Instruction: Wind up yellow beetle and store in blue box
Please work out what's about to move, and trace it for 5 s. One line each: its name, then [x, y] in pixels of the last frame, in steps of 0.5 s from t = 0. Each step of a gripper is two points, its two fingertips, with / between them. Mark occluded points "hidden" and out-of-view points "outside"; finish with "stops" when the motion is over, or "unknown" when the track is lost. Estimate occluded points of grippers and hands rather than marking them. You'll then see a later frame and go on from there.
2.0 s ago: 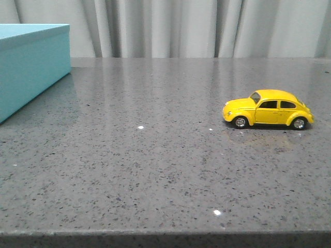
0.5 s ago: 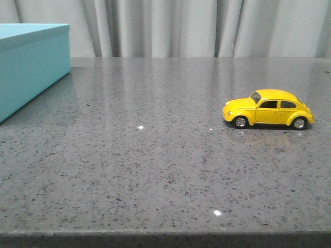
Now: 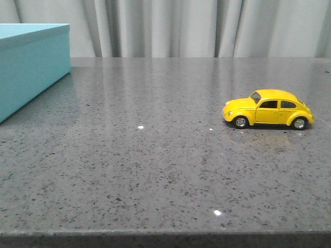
yellow toy Beetle car: [268, 109] [268, 109] [268, 109] [268, 109] [268, 109] [268, 109] [268, 109] [263, 109] [296, 109] [309, 109] [205, 105]
right gripper: outside outside outside outside [283, 40]/[327, 47] [254, 72]/[309, 78] [247, 93]/[305, 97] [243, 101]/[300, 104] [283, 102]/[315, 105] [324, 101]/[330, 105] outside

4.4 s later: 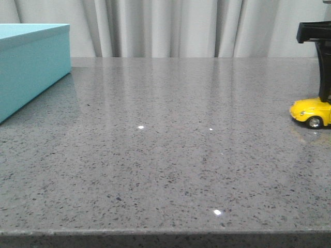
yellow toy Beetle car: [330, 110] [226, 106] [122, 103] [60, 101] [60, 101] [60, 101] [64, 90] [68, 76] [73, 63] hidden hidden
left gripper: outside outside outside outside outside [48, 55]/[48, 28] [57, 58]/[57, 36] [67, 62]/[69, 45] [78, 66]/[81, 54] outside outside

